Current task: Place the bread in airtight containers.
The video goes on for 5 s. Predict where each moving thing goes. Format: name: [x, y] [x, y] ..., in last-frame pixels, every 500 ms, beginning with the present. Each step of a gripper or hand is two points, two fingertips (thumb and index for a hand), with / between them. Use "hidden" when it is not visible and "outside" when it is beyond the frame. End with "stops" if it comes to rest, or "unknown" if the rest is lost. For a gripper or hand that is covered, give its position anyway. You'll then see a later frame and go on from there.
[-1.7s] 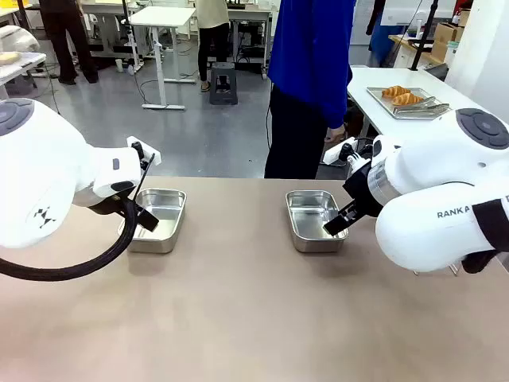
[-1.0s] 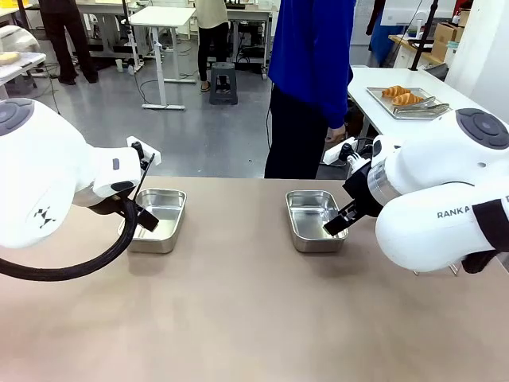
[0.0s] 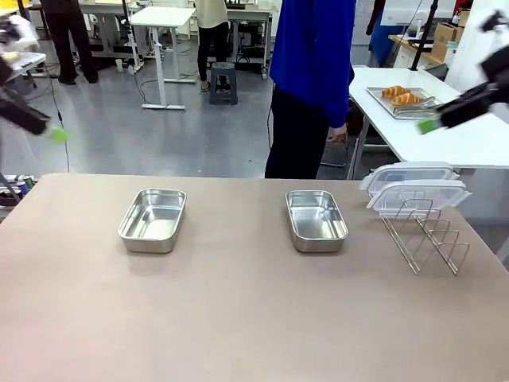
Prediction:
croissant: [407, 99] [407, 99] [407, 99] [407, 99] [407, 99] [407, 97] [406, 93] [405, 88] [365, 74] [306, 68] [252, 65]
croissant: [395, 92] [395, 92] [395, 92] [395, 92] [395, 92] [395, 90] [395, 86] [394, 82] [375, 69] [331, 66] [288, 64]
metal baking tray: [414, 103] [414, 103] [414, 103] [414, 103] [414, 103] [414, 101] [414, 98] [414, 94] [375, 81] [314, 76] [258, 73]
metal tongs: [422, 107] [422, 107] [422, 107] [422, 107] [422, 107] [422, 104] [421, 100] [420, 96] [365, 83] [291, 74] [226, 68]
hand on the left: [345, 137]/[339, 142] [345, 137]/[339, 142] [345, 137]/[339, 143] [346, 138]/[339, 143] [346, 138]/[340, 143] [362, 129]/[356, 136] [389, 116]/[384, 124] [415, 102]/[412, 111] [344, 86]/[338, 94] [262, 72]/[255, 80] [196, 65]/[188, 72]
hand on the right: outside outside outside outside outside outside outside [383, 75]/[380, 80] [374, 63]/[371, 68] [343, 61]/[344, 68] [312, 63]/[316, 70]
robot's left gripper: [69, 144]/[51, 126] outside outside stops
robot's right gripper: [435, 115]/[416, 128] outside outside outside stops

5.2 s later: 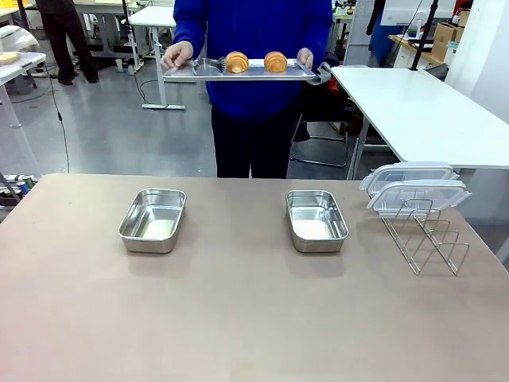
croissant: [236, 62] [230, 66] [222, 75] [228, 78] [234, 82] [239, 84] [239, 84] [239, 84] [241, 81] [242, 84] [241, 87]
croissant: [275, 62] [275, 67] [267, 77] [272, 80] [278, 83] [282, 86] [282, 85] [282, 84] [284, 81] [285, 83] [284, 86]
metal baking tray: [241, 71] [230, 75] [222, 85] [229, 88] [235, 91] [241, 94] [242, 93] [243, 92] [246, 91] [247, 93] [244, 95]
metal tongs: [207, 65] [196, 68] [187, 77] [194, 80] [200, 83] [206, 86] [208, 86] [209, 85] [211, 84] [212, 88] [210, 89]
hand on the left: [177, 64]/[167, 69] [167, 64]/[154, 69] [153, 72]/[140, 77] [159, 75]/[147, 81] [165, 78]/[154, 84] [170, 81]/[160, 87] [172, 82]/[161, 87] [173, 82]/[162, 87] [175, 80]/[164, 86] [176, 84]/[168, 90] [174, 86]/[166, 92]
hand on the right: [303, 63]/[308, 70] [306, 69]/[312, 78] [299, 79]/[305, 87] [304, 81]/[310, 90] [309, 84]/[315, 92] [313, 86]/[319, 94] [312, 85]/[318, 93] [312, 84]/[317, 92] [314, 81]/[320, 89] [316, 82]/[322, 89] [314, 86]/[320, 93]
robot's left gripper: outside outside outside outside outside [58, 126]/[38, 112] [75, 154]/[46, 144] [79, 154]/[50, 145] [119, 177]/[86, 167] [123, 203]/[88, 194] [136, 218]/[102, 210]
robot's right gripper: outside outside outside outside outside [429, 125]/[421, 132] [383, 152]/[357, 155] [381, 152]/[355, 154] [358, 175]/[325, 178] [359, 194]/[325, 197] [359, 211]/[326, 213]

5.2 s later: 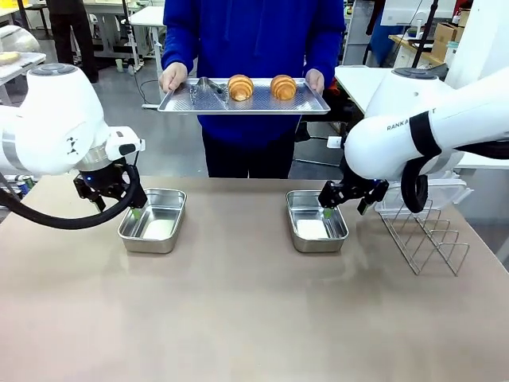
stainless steel container: [153, 220] [153, 220] [153, 220] [152, 221] [147, 220] [144, 213] [134, 173] [125, 134] stops
stainless steel container: [317, 221] [317, 221] [317, 221] [317, 222] [321, 221] [322, 213] [329, 181] [336, 150] stops
croissant: [240, 88] [242, 87] [244, 86] [242, 85] [239, 85] [237, 85] [238, 85] [239, 84] [236, 88] [231, 90] [227, 92]
croissant: [283, 88] [285, 87] [286, 86] [285, 86] [282, 85] [280, 86] [281, 86] [282, 86] [279, 88] [274, 90] [270, 92]
metal baking tray: [243, 96] [246, 95] [248, 95] [245, 95] [242, 94] [240, 95] [241, 94] [243, 94] [240, 97] [235, 98] [230, 101]
metal tongs: [209, 90] [212, 89] [213, 88] [210, 87] [207, 87] [205, 87] [206, 86] [207, 86] [204, 88] [212, 83] [223, 78]
hand on the left: [173, 88]/[165, 92] [175, 86]/[167, 91] [176, 85]/[168, 90] [175, 84]/[167, 89] [173, 84]/[165, 89] [171, 84]/[163, 89] [172, 83]/[163, 88] [173, 81]/[163, 88] [211, 76]/[185, 81] [218, 75]/[196, 78] [224, 65]/[208, 72]
hand on the right: [313, 88]/[319, 95] [314, 86]/[321, 93] [315, 85]/[322, 93] [314, 84]/[320, 92] [311, 85]/[318, 93] [310, 87]/[317, 94] [311, 87]/[317, 94] [312, 87]/[317, 94] [309, 88]/[314, 96] [304, 90]/[310, 99] [300, 93]/[306, 102]
robot's left gripper: [139, 219]/[105, 212] [141, 225]/[108, 219] [134, 228]/[119, 225] [130, 228]/[123, 227] [128, 227]/[125, 227] [125, 221]/[123, 221] [117, 176]/[115, 176] [103, 143]/[101, 143] stops
robot's right gripper: [359, 214]/[326, 217] [356, 219]/[324, 221] [344, 224]/[332, 224] [340, 226]/[339, 226] [340, 226]/[338, 226] [342, 217]/[341, 217] [352, 180]/[350, 180] [360, 154]/[358, 154] stops

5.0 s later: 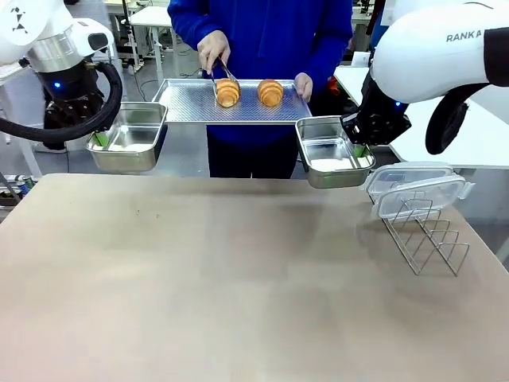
stainless steel container: [126, 136] [126, 136] [126, 136] [126, 136] [123, 148] [118, 179] [130, 209] [142, 225] [146, 228] stops
croissant: [227, 92] [167, 94] [140, 125] [142, 136] [138, 148] [132, 178] [143, 208] [154, 225] [158, 229] stops
croissant: [270, 92] [274, 92] [276, 93] [274, 94] [265, 93] [257, 92] [255, 92] [260, 91] [264, 90] [267, 90] [268, 92]
metal baking tray: [230, 101] [235, 100] [238, 101] [235, 102] [225, 101] [216, 100] [212, 100] [217, 99] [221, 98] [226, 98] [227, 99]
metal tongs: [223, 78] [167, 75] [143, 76] [167, 75] [194, 92] [185, 92] [182, 92] [187, 91] [191, 90] [195, 90] [197, 91]
hand on the left: [224, 65]/[208, 72] [178, 59]/[155, 67] [159, 60]/[132, 67] [182, 67]/[154, 72] [189, 86]/[168, 92] [152, 84]/[140, 94] [151, 83]/[139, 93] [156, 82]/[144, 92] [161, 81]/[147, 91] [165, 82]/[151, 91] [184, 83]/[161, 92]
hand on the right: [300, 93]/[306, 102] [303, 93]/[310, 101] [305, 93]/[311, 101] [303, 94]/[308, 102] [294, 94]/[300, 102] [285, 93]/[291, 101] [284, 93]/[290, 102] [290, 92]/[295, 101] [293, 91]/[299, 101] [297, 92]/[303, 101] [298, 93]/[304, 102]
robot's left gripper: [105, 145]/[103, 145] [105, 145]/[103, 145] [105, 145]/[103, 145] [105, 145]/[103, 145] [102, 151]/[100, 151] [95, 193]/[92, 193] [107, 220]/[105, 220] [123, 240]/[121, 240] [140, 234]/[111, 236] [134, 198]/[98, 201] [73, 130]/[44, 131]

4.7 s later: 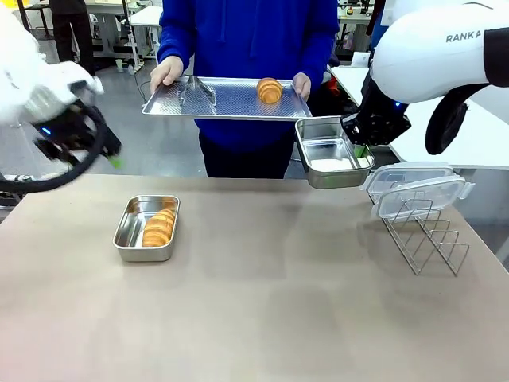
stainless steel container: [335, 152] [335, 152] [335, 152] [335, 152] [335, 152] [335, 152] [335, 152] [333, 159] [327, 177] [322, 195] [312, 214]
croissant: [269, 91] [268, 92] [268, 92] [264, 91] [253, 86] [293, 102] [322, 143] [319, 161] [315, 179] [310, 197] [301, 215]
metal baking tray: [227, 98] [227, 100] [227, 100] [222, 99] [209, 102] [223, 103] [228, 101] [223, 100] [214, 99] [204, 99] [256, 88]
metal tongs: [197, 91] [196, 92] [204, 80] [221, 67] [246, 74] [280, 84] [295, 86] [265, 73] [217, 83] [168, 93] [227, 84]
hand on the left: [167, 83]/[153, 92] [195, 83]/[167, 92] [212, 75]/[184, 86] [224, 64]/[205, 78] [243, 64]/[228, 76] [273, 68]/[259, 82] [284, 68]/[270, 82] [248, 58]/[233, 72] [193, 69]/[180, 82] [138, 79]/[127, 92] [192, 80]/[185, 94]
hand on the right: [298, 92]/[305, 101] [298, 93]/[304, 102] [297, 94]/[303, 102] [293, 92]/[299, 101] [280, 91]/[286, 99] [291, 92]/[297, 99] [295, 90]/[301, 98] [290, 91]/[296, 98] [282, 92]/[288, 100] [274, 92]/[279, 101] [303, 75]/[307, 81]
robot's left gripper: [119, 172]/[84, 174] [30, 128]/[16, 125] [0, 149]/outside stops
robot's right gripper: [360, 156]/[357, 156] [360, 156]/[357, 156] [359, 156]/[357, 156] [359, 156]/[357, 156] [359, 156]/[357, 156] [359, 156]/[357, 156] [359, 156]/[357, 156] [359, 156]/[357, 156] [359, 161]/[357, 161] [346, 199]/[344, 199] [333, 220]/[331, 220]

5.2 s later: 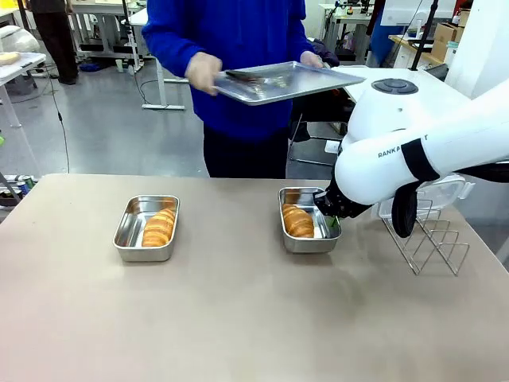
metal baking tray: [280, 82] [326, 75] [371, 68] [403, 89] [411, 99] [413, 103] stops
metal tongs: [256, 80] [313, 76] [370, 72] [410, 93] [419, 102] [422, 107] stops
hand on the left: [218, 80]/[213, 94] [295, 77]/[289, 90] [371, 75]/[365, 86] [408, 98]/[403, 108] [416, 108]/[411, 117] [418, 114]/[414, 122] [357, 120]/[352, 129] [341, 128]/[334, 135] [348, 138]/[342, 144] [279, 123]/[273, 127] [256, 114]/[251, 117]
hand on the right: [317, 65]/[320, 70] [335, 59]/[336, 64] [353, 53]/[352, 58] outside outside outside outside outside outside [332, 115]/[336, 119] [336, 123]/[338, 129]
robot's right gripper: [332, 225]/[330, 225] [341, 236]/[323, 234] [344, 222]/[325, 219] [371, 155]/[341, 149] [421, 140]/[407, 141] [428, 138]/[416, 139] [428, 138]/[416, 140] [428, 138]/[416, 139] [426, 135]/[417, 157] [443, 151]/[458, 181] [444, 152]/[460, 183]

